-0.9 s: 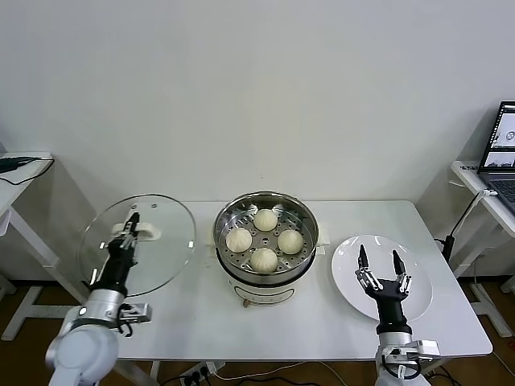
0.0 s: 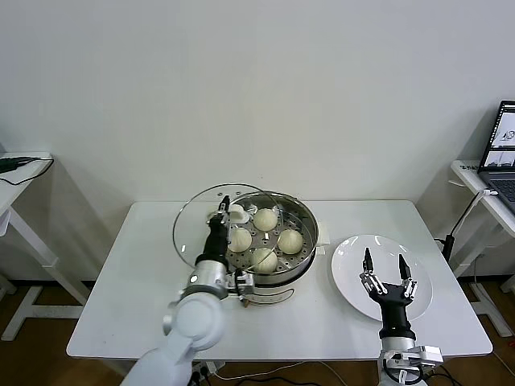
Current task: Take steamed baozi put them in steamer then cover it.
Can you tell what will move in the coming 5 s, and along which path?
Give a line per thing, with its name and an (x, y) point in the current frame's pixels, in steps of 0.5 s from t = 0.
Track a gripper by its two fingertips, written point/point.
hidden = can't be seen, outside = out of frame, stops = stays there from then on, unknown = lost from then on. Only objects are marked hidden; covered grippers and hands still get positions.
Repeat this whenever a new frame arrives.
glass lid with white handle: (228, 229) (249, 225) (266, 228) stops
robot's left gripper: (223, 198)/(224, 201) (248, 193)/(248, 196) (265, 196)/(266, 199) (271, 198)/(271, 201) (273, 200)/(273, 203) (272, 202)/(272, 205) (272, 204)/(272, 208) (269, 198)/(269, 214) (247, 204)/(252, 226) (161, 208)/(196, 226) (128, 232)/(169, 241)
robot's right gripper: (405, 258)/(372, 251) (401, 259)/(368, 252) (400, 260)/(367, 253) (399, 262)/(366, 255) (399, 260)/(366, 254) (397, 260)/(364, 254) (397, 259)/(364, 254) (397, 259)/(364, 254) (393, 258)/(360, 253) (391, 253)/(357, 250) (391, 249)/(355, 247)

